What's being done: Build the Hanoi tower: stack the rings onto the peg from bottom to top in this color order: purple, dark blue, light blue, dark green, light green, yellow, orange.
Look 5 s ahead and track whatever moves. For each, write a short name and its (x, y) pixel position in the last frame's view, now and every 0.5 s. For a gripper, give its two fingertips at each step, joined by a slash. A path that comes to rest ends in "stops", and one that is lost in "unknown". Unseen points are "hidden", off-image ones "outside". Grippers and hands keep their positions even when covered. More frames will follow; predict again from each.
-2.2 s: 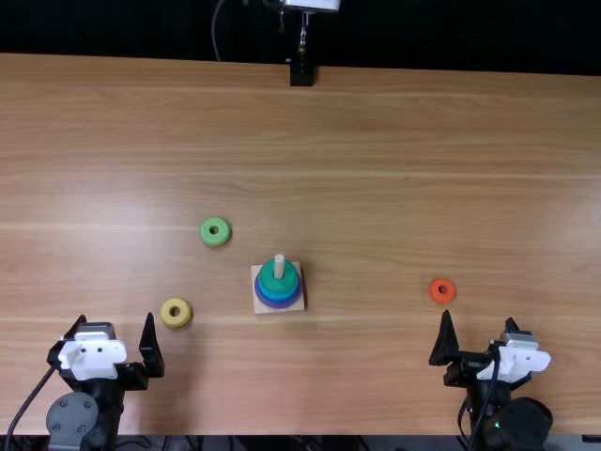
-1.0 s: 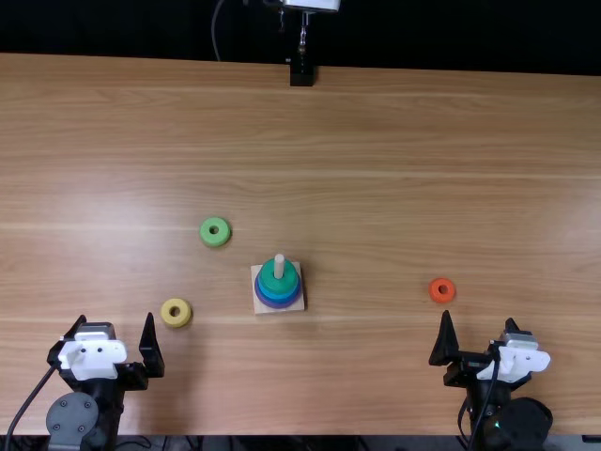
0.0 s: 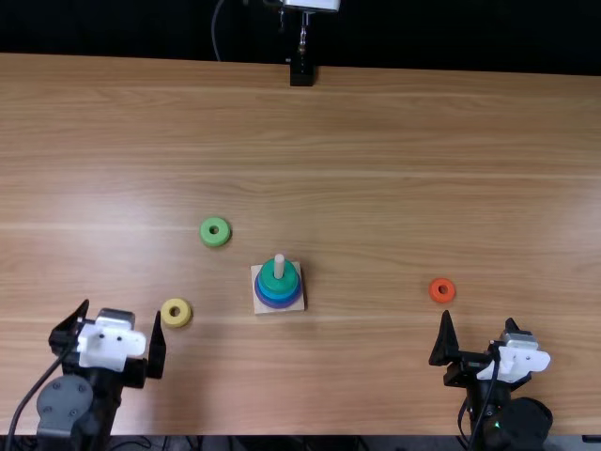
robot's left gripper: (89, 304)/(156, 314) (96, 244)/(167, 259) (87, 253)/(162, 266) (113, 250)/(179, 265) (149, 171)/(212, 187) (165, 212)/(221, 215) (183, 216)/(235, 231) (187, 218)/(238, 233) (186, 226)/(236, 242) (194, 228)/(227, 239) (189, 226)/(218, 236)

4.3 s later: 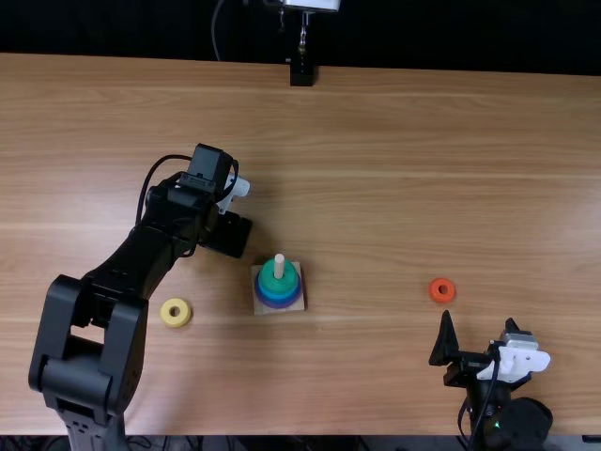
robot's left gripper: (187, 226)/(236, 242) (190, 227)/(220, 236) (183, 229)/(214, 239) (193, 225)/(227, 236) (217, 233)/(254, 246) (245, 243)/(282, 256) (250, 248)/(287, 262) (254, 251)/(289, 264) (258, 253)/(294, 268) (250, 258)/(293, 276) (227, 247)/(283, 266)

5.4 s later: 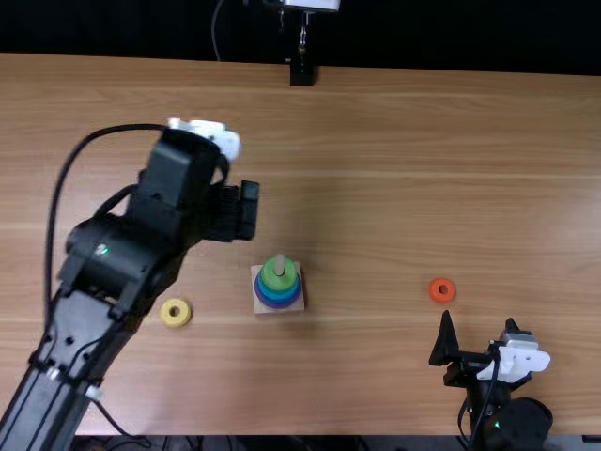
robot's left gripper: (178, 189)/(246, 196) (126, 229)/(191, 224) (129, 281)/(190, 285) (137, 301)/(194, 313) (147, 301)/(202, 316) (148, 307)/(202, 322) (148, 309)/(202, 324) (153, 311)/(198, 323) (160, 315)/(189, 323) (154, 291)/(185, 299) (180, 258)/(213, 271)

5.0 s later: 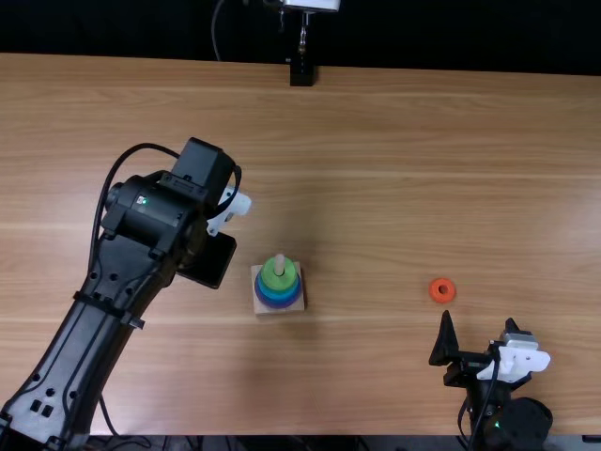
robot's left gripper: (180, 258)/(213, 271) (228, 244)/(261, 258) (247, 249)/(280, 264) (254, 254)/(286, 268) (256, 255)/(288, 269) (257, 254)/(289, 268) (261, 258)/(292, 272) (249, 257)/(297, 280) (221, 205)/(284, 223) (132, 191)/(201, 194) (84, 271)/(149, 265)

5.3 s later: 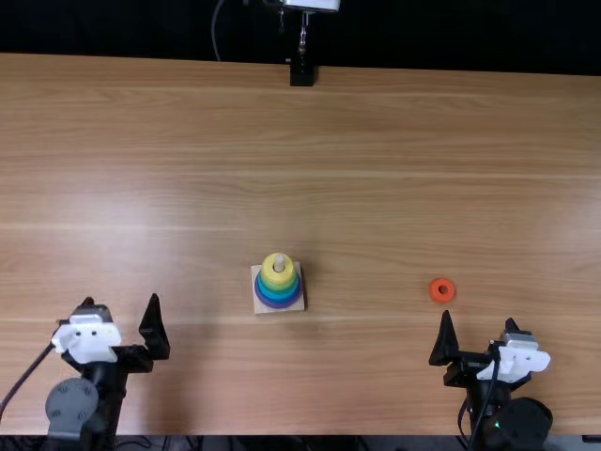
robot's left gripper: (92, 302)/(153, 298) (98, 307)/(158, 306) (96, 318)/(158, 321) stops
robot's right gripper: (445, 308)/(506, 314) (445, 308)/(506, 314) (445, 308)/(506, 314) (445, 308)/(506, 314) (445, 308)/(506, 314) (446, 308)/(506, 314) (463, 298)/(528, 304) (478, 270)/(554, 271) (453, 252)/(520, 245) (434, 255)/(491, 260) (423, 259)/(478, 263)

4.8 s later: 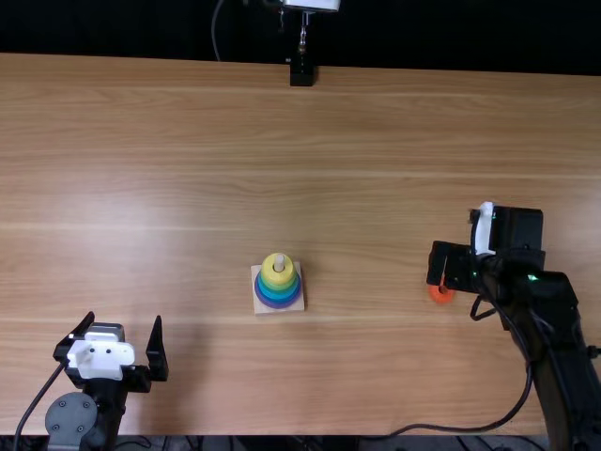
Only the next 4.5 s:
robot's right gripper: (429, 251)/(485, 257) (417, 262)/(472, 266) (414, 271)/(467, 275) (411, 278)/(463, 282) (412, 280)/(460, 284) (423, 282)/(447, 284) (405, 264)/(430, 263) (361, 265)/(387, 253) (321, 249)/(346, 232) (285, 256)/(308, 235)

